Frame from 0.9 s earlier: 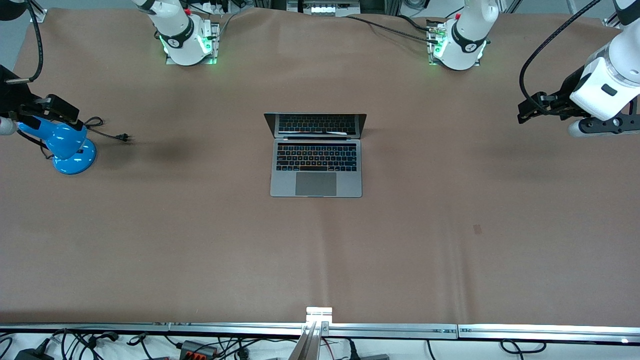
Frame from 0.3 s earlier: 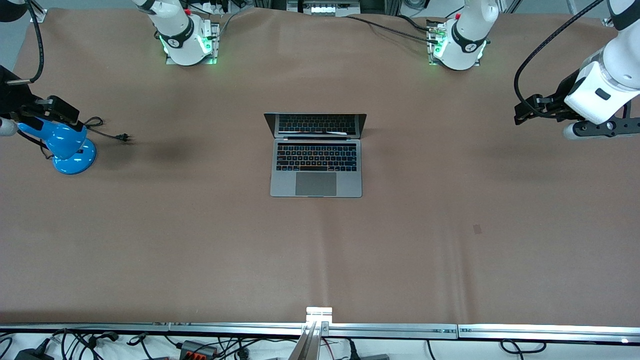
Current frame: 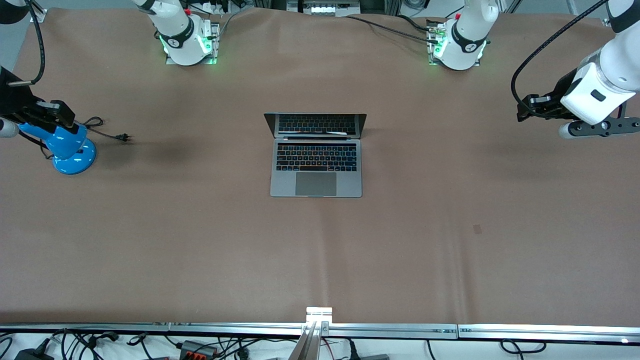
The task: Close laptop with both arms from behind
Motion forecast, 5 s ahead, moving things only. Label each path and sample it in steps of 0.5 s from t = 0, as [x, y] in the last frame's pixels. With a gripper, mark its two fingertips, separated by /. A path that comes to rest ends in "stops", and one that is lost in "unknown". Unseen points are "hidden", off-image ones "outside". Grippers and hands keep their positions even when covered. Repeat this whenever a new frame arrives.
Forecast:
robot's left gripper: [518, 118]/[545, 117] [517, 113]/[517, 113] [457, 102]/[457, 102] [393, 96]/[393, 96] [368, 93]/[368, 93] [366, 98]/[366, 98] [360, 115]/[360, 115] [350, 126]/[350, 126] [349, 141]/[350, 141] [348, 159]/[348, 159] [349, 169]/[349, 169]
robot's right gripper: [54, 130]/[76, 131] [73, 131]/[73, 131] [136, 128]/[136, 128] [212, 108]/[212, 108] [262, 93]/[262, 93] [281, 97]/[281, 97] [280, 113]/[280, 113] [278, 130]/[278, 130] [282, 156]/[282, 156] [275, 175]/[275, 175] [277, 185]/[277, 184]

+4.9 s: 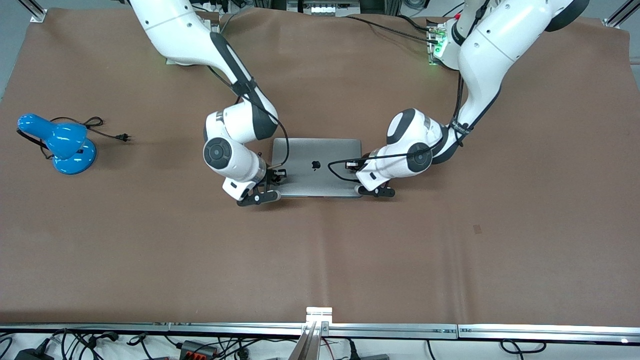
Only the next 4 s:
robot's left gripper: [349, 168]/[350, 168] [348, 171]/[348, 171] [371, 170]/[371, 170] [461, 151]/[470, 151] [527, 135]/[562, 132] stops
robot's right gripper: [276, 183]/[276, 183] [277, 186]/[278, 186] [261, 198]/[261, 198] [198, 178]/[199, 178] [144, 166]/[155, 165] [82, 168]/[121, 169] [39, 170]/[79, 172] [41, 164]/[81, 165] [42, 130]/[83, 131]

